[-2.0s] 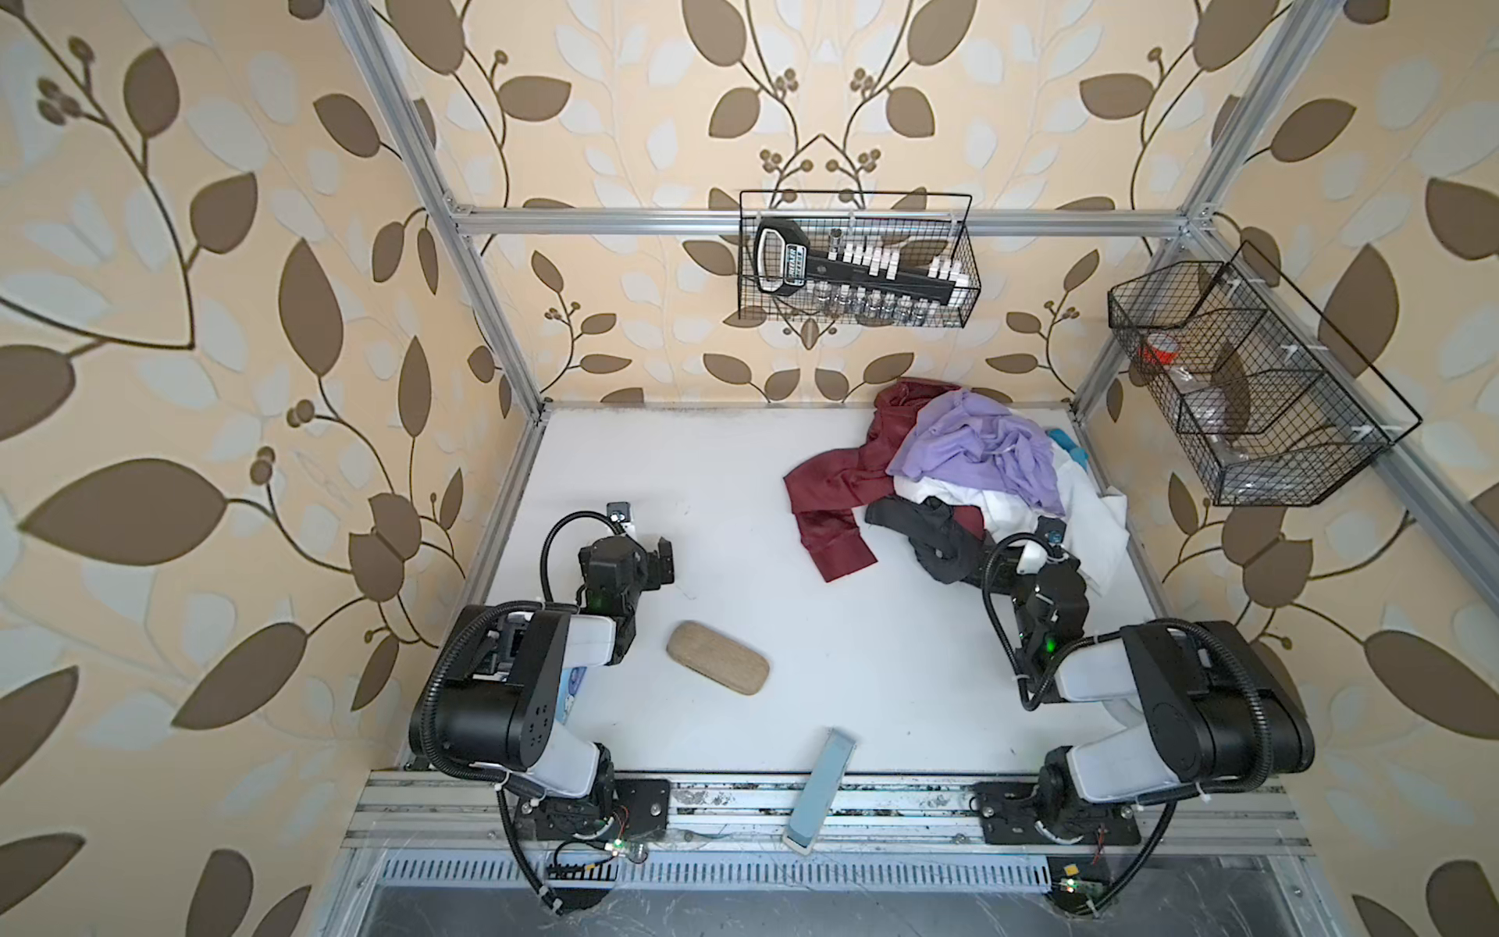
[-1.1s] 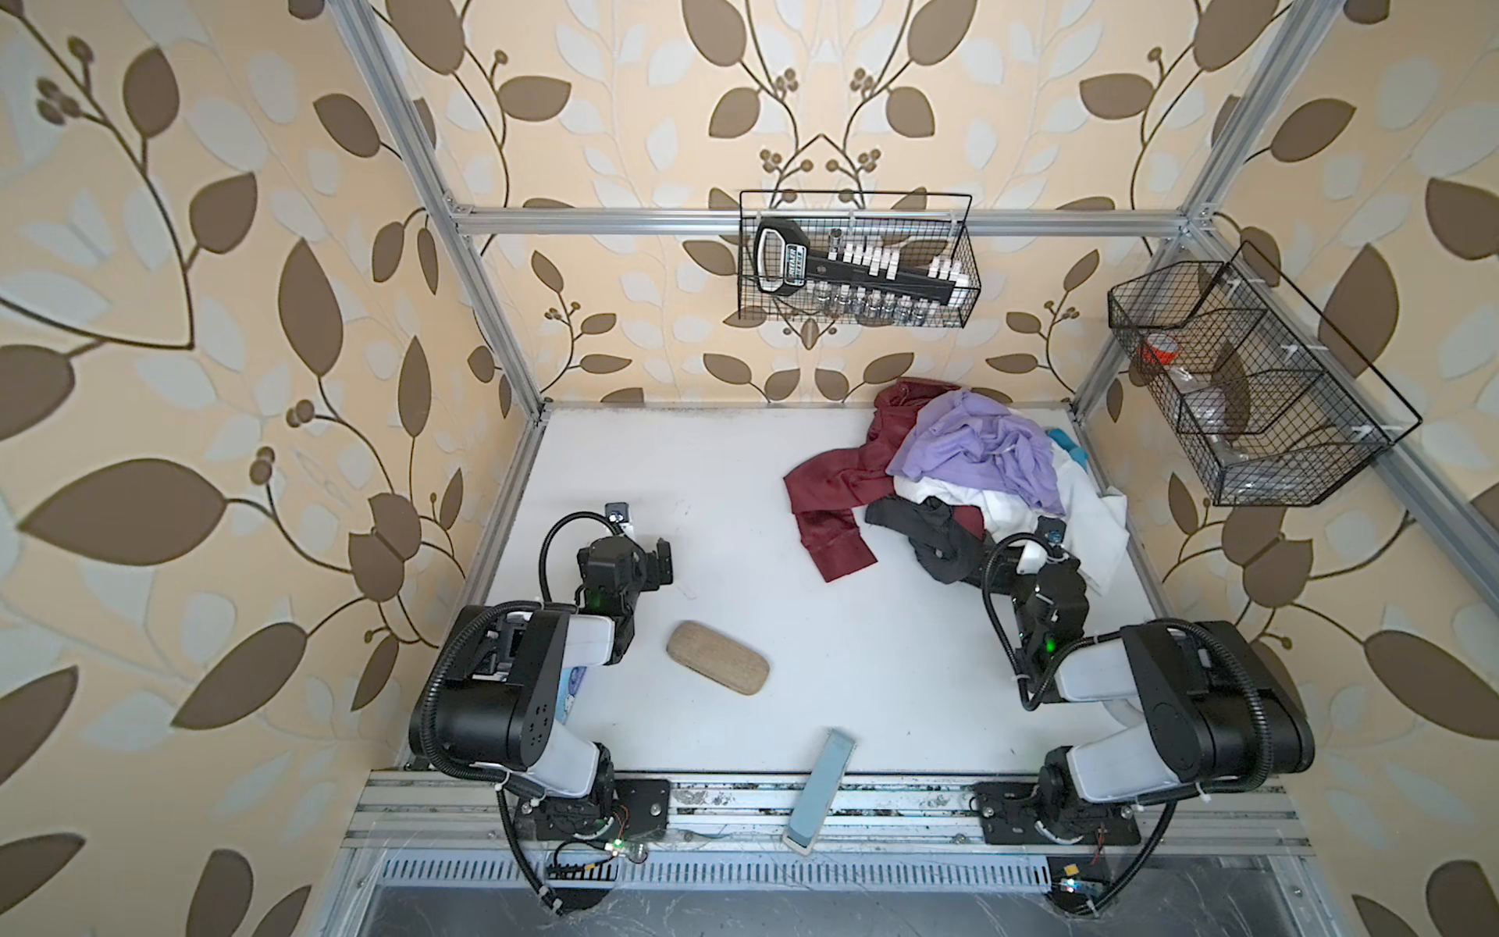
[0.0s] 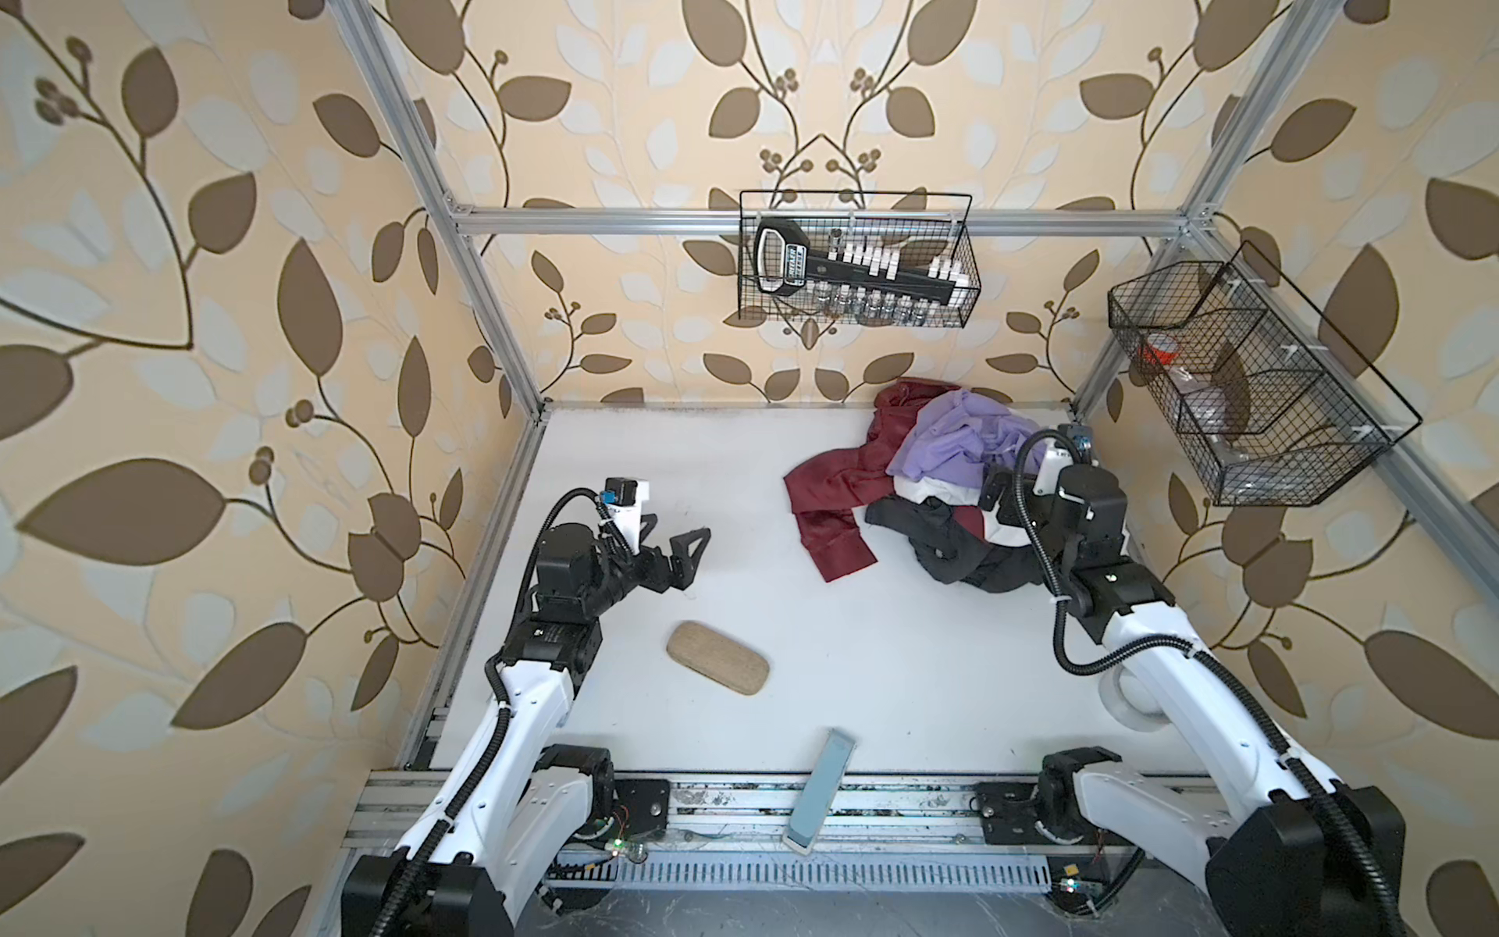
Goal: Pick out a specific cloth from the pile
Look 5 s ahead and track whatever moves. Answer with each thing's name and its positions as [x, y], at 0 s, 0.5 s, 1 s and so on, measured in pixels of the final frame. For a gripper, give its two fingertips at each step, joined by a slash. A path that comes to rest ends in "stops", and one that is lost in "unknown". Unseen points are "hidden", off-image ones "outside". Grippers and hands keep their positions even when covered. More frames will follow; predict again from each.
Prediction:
maroon cloth: [857, 476] [857, 476] [857, 476] [857, 476] [862, 476] [868, 476] [874, 472] [896, 455] [916, 433] [922, 412] [942, 421]
lavender cloth: [977, 447] [977, 447] [977, 447] [977, 447] [981, 448] [987, 450] [995, 460] [1011, 477] [1021, 493] [1007, 506] [1002, 513]
left gripper: [651, 518]/[710, 532] [717, 551]/[751, 582] [725, 560]/[754, 594] [728, 561]/[756, 597] [728, 562]/[757, 598] stops
right gripper: [986, 466]/[1052, 468] [864, 443]/[902, 430] [839, 447]/[871, 438] [857, 454]/[877, 450] [871, 443]/[884, 439] [883, 425]/[893, 423] [905, 409]/[914, 405] [935, 378]/[943, 373] [958, 340]/[965, 333] [998, 265]/[1003, 254] [998, 214]/[1005, 200]

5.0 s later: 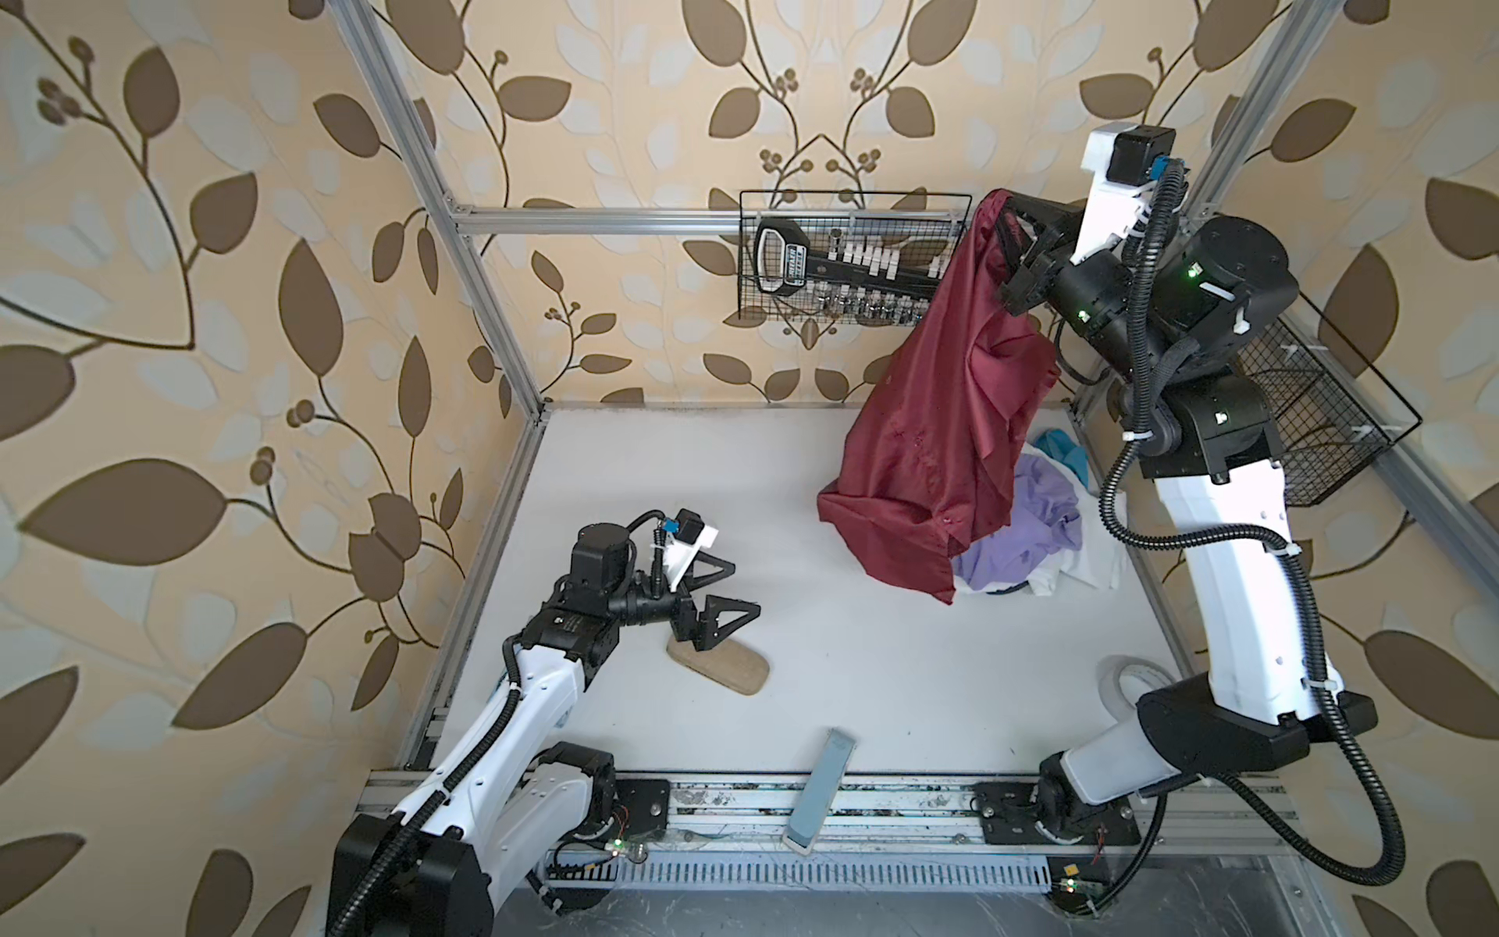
maroon cloth: [944, 422] [860, 434] [769, 472] [754, 489] [753, 497] [749, 497] [749, 497] [723, 513] [706, 514] [687, 464] [691, 432]
right gripper: [998, 211]/[1005, 197] [879, 262]/[885, 250] [785, 360]/[791, 352] [810, 429]/[817, 422] [811, 472]/[818, 465] [816, 493]/[823, 487] [820, 490]/[827, 485] [793, 502]/[798, 495] [762, 483]/[766, 474] [731, 424]/[733, 415] [702, 400]/[704, 391]

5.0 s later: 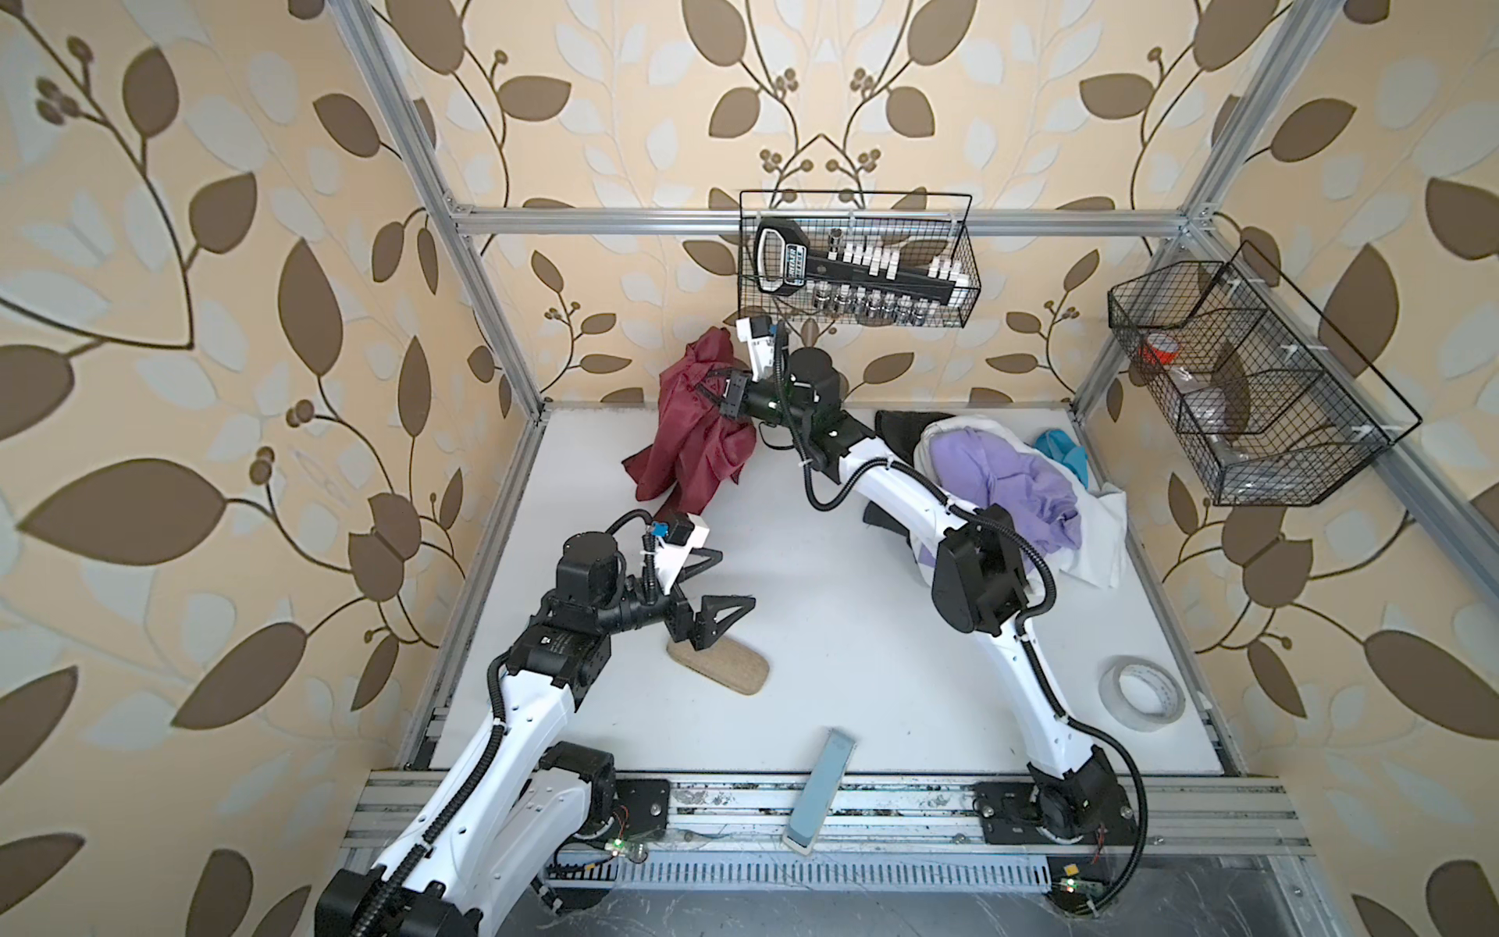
maroon cloth: [693, 429] [660, 480] [665, 485] [659, 493] [660, 496] stops
left gripper: [721, 553]/[757, 602] [721, 558]/[754, 604] [721, 558]/[754, 604] [721, 558]/[754, 604] [721, 556]/[754, 604] [721, 555]/[757, 604] [721, 555]/[761, 602] [595, 549]/[677, 551] [570, 561]/[652, 552] [586, 550]/[665, 545] [586, 546]/[664, 542]
right gripper: [703, 394]/[705, 384] [686, 487]/[689, 478] [689, 508]/[691, 499] [675, 518]/[679, 502] [675, 516]/[681, 490] [749, 507]/[765, 482] [869, 498]/[900, 480] [971, 526]/[1049, 528] [992, 541]/[1070, 546] [983, 538]/[1061, 543] [977, 534]/[1059, 539]

